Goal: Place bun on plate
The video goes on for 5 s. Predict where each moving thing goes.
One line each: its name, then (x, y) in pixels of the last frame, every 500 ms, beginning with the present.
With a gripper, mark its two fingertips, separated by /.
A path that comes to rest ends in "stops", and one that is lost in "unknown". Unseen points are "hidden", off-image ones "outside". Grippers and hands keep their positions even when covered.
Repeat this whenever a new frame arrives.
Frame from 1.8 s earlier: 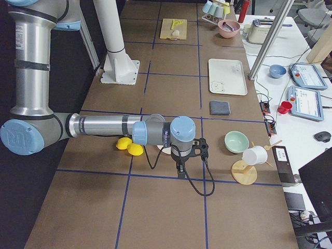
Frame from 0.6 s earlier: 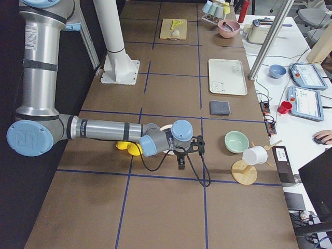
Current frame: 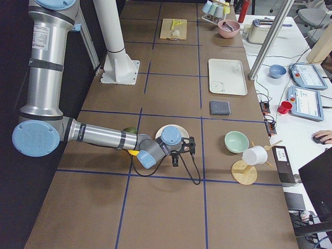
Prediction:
round cream plate: (172, 140) (172, 140) (172, 139) (172, 136) (177, 123) (181, 97) (185, 71) (180, 69) (178, 70) stops
left gripper: (175, 167)/(175, 162) (172, 165)/(172, 161) (170, 163)/(170, 160) (171, 159)/(171, 157) (179, 144)/(179, 142) (182, 113)/(182, 110) (185, 81)/(185, 79) (179, 79)/(179, 77) (175, 80)/(175, 78) (178, 84)/(178, 80) (191, 90)/(191, 87)

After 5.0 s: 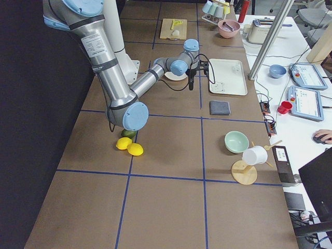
small white bun: (176, 33) (176, 33) (176, 33) (176, 33) (176, 33) (176, 33) (176, 33) (176, 33) (176, 35) (176, 45) (177, 55)
left gripper: (191, 90)/(191, 87) (186, 122)/(186, 118) (182, 153)/(182, 150) (178, 184)/(178, 181) (177, 186)/(177, 183) stops
right gripper: outside outside outside outside outside (178, 30)/(178, 28) (177, 32)/(177, 29) (177, 33)/(177, 31) (177, 36)/(177, 34) (177, 45)/(177, 43) (178, 55)/(178, 53)

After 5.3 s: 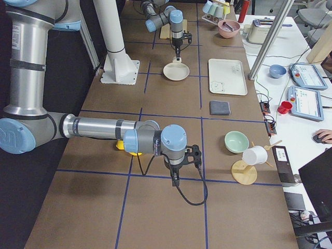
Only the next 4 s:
small white bun: (177, 60) (175, 65) (174, 70) stops
right gripper: (178, 60)/(178, 58) (176, 65)/(176, 63) (175, 70)/(175, 68) (177, 64)/(177, 61) (181, 47)/(181, 44) (184, 34)/(184, 32) outside outside outside

